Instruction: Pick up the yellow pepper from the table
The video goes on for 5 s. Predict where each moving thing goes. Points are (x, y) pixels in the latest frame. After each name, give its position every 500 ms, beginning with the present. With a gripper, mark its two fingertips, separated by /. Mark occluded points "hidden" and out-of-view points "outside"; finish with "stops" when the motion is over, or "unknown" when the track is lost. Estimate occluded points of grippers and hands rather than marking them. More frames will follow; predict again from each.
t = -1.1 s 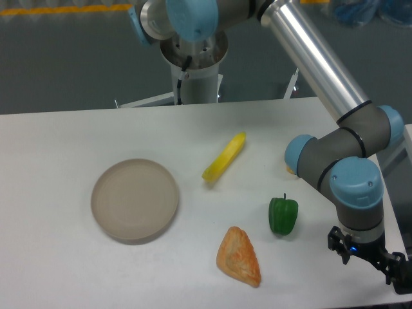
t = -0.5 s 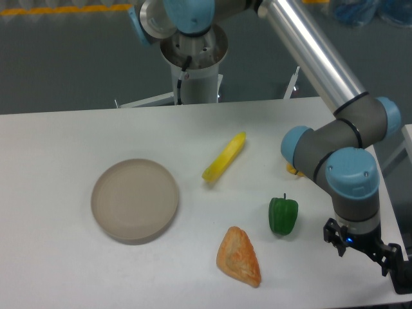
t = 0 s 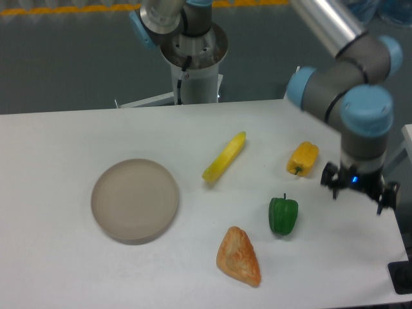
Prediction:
yellow bell pepper: (303, 159) (303, 159) (303, 159) (303, 159) (303, 159) (303, 159) (306, 161) (324, 164) (340, 162) (344, 159) (338, 163)
gripper: (378, 211)/(337, 196) (375, 154)/(338, 141) (346, 143)/(313, 130) (334, 149)/(303, 136) (322, 158)/(292, 144) (320, 161)/(292, 148) (314, 161)/(303, 156) (335, 165)/(323, 160) (349, 164)/(336, 159) (357, 159)/(343, 154) (344, 167)/(331, 161)

